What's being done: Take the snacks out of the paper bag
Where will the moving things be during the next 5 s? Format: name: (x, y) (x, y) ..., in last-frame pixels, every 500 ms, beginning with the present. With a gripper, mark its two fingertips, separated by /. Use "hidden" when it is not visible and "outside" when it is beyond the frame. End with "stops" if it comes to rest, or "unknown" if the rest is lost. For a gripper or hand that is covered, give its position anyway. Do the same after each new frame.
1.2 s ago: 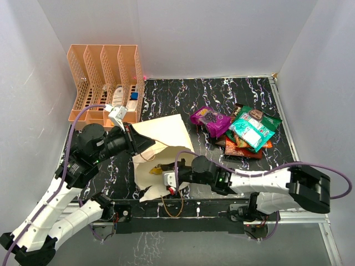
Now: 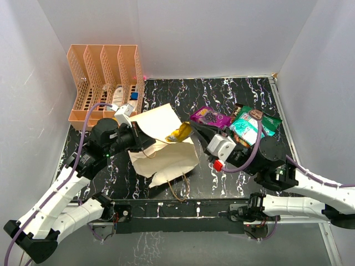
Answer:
cream paper bag: (163, 144) (162, 145) (162, 146) (161, 148) (161, 148) (160, 148) (159, 148) (158, 149) (157, 149) (158, 148) (158, 147)
yellow M&M's packet: (180, 132) hidden hidden hidden hidden (226, 126) stops
robot's left gripper: (154, 140)/(155, 140) (153, 141)/(154, 141) (153, 141)/(154, 141) (154, 145)/(155, 145) (155, 144)/(155, 144) (155, 143)/(155, 144) (154, 142)/(155, 142) (156, 143)/(156, 143) (157, 143)/(158, 143) stops
robot's right gripper: (187, 123)/(188, 121) (210, 89)/(211, 88) (220, 115)/(221, 114) (211, 132)/(221, 124) (176, 159)/(181, 145) (154, 178)/(161, 168) (151, 174)/(155, 164) (153, 166)/(152, 158) (149, 156)/(145, 147) (146, 146)/(143, 137) (143, 138)/(142, 136)

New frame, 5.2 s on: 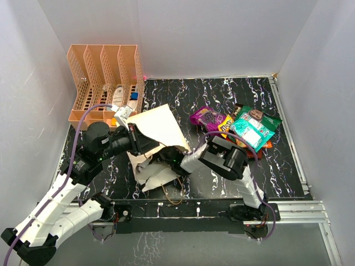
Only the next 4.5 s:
cream paper bag: (159, 146) (159, 146) (159, 144) (161, 142) (185, 136) (185, 147) (171, 145) (167, 145) (162, 144) (160, 144)
light green snack packet: hidden hidden (176, 142) (203, 103) hidden hidden hidden hidden (224, 107) (224, 107)
robot's left gripper: (158, 142)/(159, 143) (158, 136)/(158, 136) (156, 127)/(157, 127) (161, 118)/(161, 118) (176, 92)/(176, 91) (157, 115)/(157, 114) (136, 124)/(138, 123) (121, 123)/(135, 116) (109, 118)/(129, 109) (95, 105)/(118, 98)
robot's right gripper: (146, 141)/(145, 140) (156, 161)/(156, 159) (183, 150)/(184, 149) (206, 112)/(207, 111) (234, 101)/(236, 101) (231, 110)/(232, 109) (229, 120)/(230, 120) (224, 126)/(232, 124) (217, 116)/(239, 113) (220, 96)/(242, 94)

